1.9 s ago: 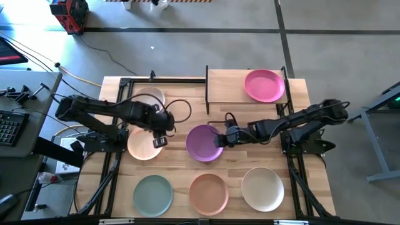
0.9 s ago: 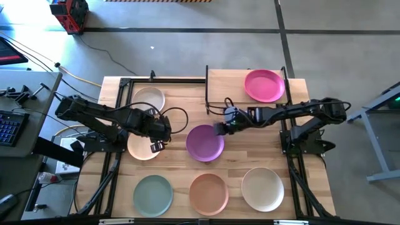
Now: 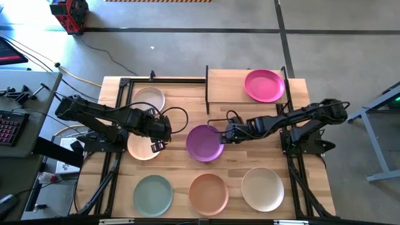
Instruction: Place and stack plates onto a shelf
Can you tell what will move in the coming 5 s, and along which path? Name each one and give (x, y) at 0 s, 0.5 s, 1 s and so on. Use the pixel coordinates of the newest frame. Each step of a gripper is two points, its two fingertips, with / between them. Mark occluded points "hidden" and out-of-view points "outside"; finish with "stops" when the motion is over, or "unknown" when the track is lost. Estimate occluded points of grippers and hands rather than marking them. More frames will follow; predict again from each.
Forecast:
purple plate: (205, 143) (205, 143) (205, 143) (205, 145) (206, 144) (210, 131) (230, 101) (248, 82) (263, 68) (270, 64) (267, 73)
robot's left gripper: (161, 129)/(162, 133) (162, 129)/(163, 134) (163, 129)/(164, 134) (163, 129)/(164, 134) (163, 129)/(164, 134) (164, 126)/(165, 131) (169, 116)/(170, 121) (178, 101)/(180, 105) (179, 89)/(182, 93) stops
robot's right gripper: (223, 138)/(226, 138) (221, 142)/(224, 142) (220, 144)/(222, 144) (221, 145)/(221, 145) (222, 141)/(222, 141) (226, 129)/(226, 129) (248, 98)/(248, 98) (267, 82)/(267, 82) (279, 67)/(279, 67) (294, 62)/(294, 62) (287, 73)/(287, 73)

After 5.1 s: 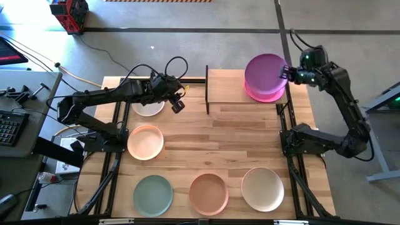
purple plate: (266, 74) (264, 79) (264, 81) (264, 83) stops
robot's left gripper: (179, 89)/(181, 93) (178, 90)/(181, 94) (178, 90)/(181, 94) (178, 90)/(181, 94) (178, 90)/(181, 94) (176, 94)/(179, 98) (176, 109)/(178, 113) (178, 124)/(180, 128) (181, 141)/(182, 145) (185, 148)/(186, 153) (186, 143)/(188, 147)
robot's right gripper: (286, 75)/(286, 75) (282, 82)/(282, 82) (282, 85)/(282, 85) (283, 85)/(285, 86) (283, 84)/(285, 86) (291, 71)/(293, 72) (291, 68)/(293, 69) (279, 89)/(281, 89) (281, 97)/(282, 97) (278, 82)/(279, 81) (265, 84)/(264, 82)

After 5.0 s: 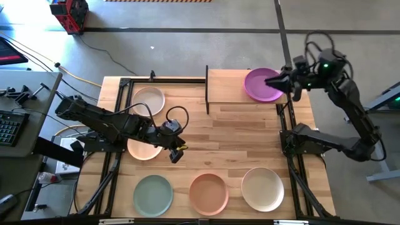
cream plate: (262, 189) (262, 189) (262, 189) (262, 189) (262, 189) (262, 189) (263, 190) (264, 191) (262, 195) (257, 195) (246, 176)
robot's right gripper: (265, 84)/(264, 82) (261, 117)/(261, 114) (259, 138)/(259, 135) (254, 153)/(254, 149) (253, 166)/(252, 162) (250, 177)/(249, 173) (248, 178)/(246, 174) (250, 177)/(248, 174) (251, 176)/(251, 175) (252, 173)/(252, 173) (250, 162)/(250, 162)

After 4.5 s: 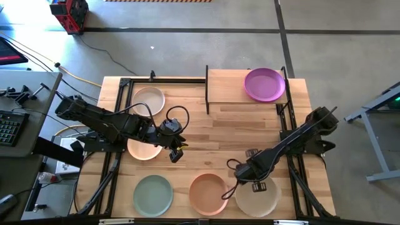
cream plate: (257, 195) (246, 176) (236, 157) (235, 126) (241, 89) (249, 76) (258, 69) (263, 72) (266, 79) stops
robot's left gripper: (186, 141)/(188, 145) (186, 141)/(188, 145) (186, 141)/(188, 145) (184, 139)/(185, 144) (185, 120)/(187, 125) (181, 99)/(183, 104) (174, 85)/(177, 89) (171, 83)/(173, 87) stops
robot's right gripper: (252, 173)/(252, 173) (250, 162)/(250, 162) (248, 141)/(248, 141) (252, 116)/(252, 116) (260, 88)/(260, 88) (270, 70)/(270, 70) (278, 70)/(278, 70) (280, 84)/(280, 84) (285, 88)/(285, 88) stops

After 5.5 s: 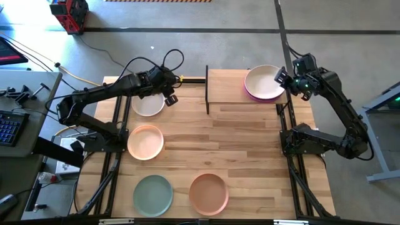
pale pinkish-white plate: (148, 102) (148, 102) (148, 102) (148, 102) (148, 102) (148, 102) (148, 102) (148, 102) (149, 101) (153, 97) (160, 80)
robot's left gripper: (171, 82)/(174, 87) (171, 82)/(174, 87) (169, 84)/(171, 88) (160, 90)/(163, 94) (160, 96)/(162, 99) (161, 101)/(164, 104) (161, 105)/(164, 108) (162, 107)/(165, 110) (162, 108)/(164, 110) (162, 111)/(162, 111) (164, 97)/(164, 97)
robot's right gripper: (280, 85)/(284, 88) (279, 90)/(283, 93) (270, 96)/(274, 98) (259, 98)/(262, 100) (250, 88)/(252, 88) stops

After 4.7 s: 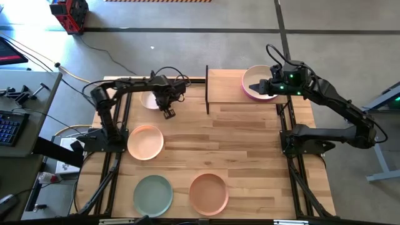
pale pinkish-white plate: (155, 94) (163, 70) (170, 46) (175, 39) (177, 43) (177, 53) (182, 66) (187, 72) (190, 70) (193, 68) (195, 68)
robot's left gripper: (163, 108)/(163, 108) (165, 86)/(165, 86) (172, 61)/(172, 62) (178, 57)/(178, 57) (177, 62)/(177, 62) (172, 74)/(172, 74) (173, 85)/(173, 85) (175, 87)/(175, 87) (180, 84)/(180, 84) (182, 84)/(182, 84) (183, 82)/(183, 84)
robot's right gripper: (249, 87)/(251, 87) (249, 86)/(252, 86) (242, 82)/(244, 81) (242, 64)/(243, 62) (237, 56)/(238, 53) (219, 61)/(222, 60) (209, 65)/(212, 63) (204, 70)/(208, 69) (206, 66)/(210, 66) (209, 65)/(209, 65) (211, 64)/(211, 64)

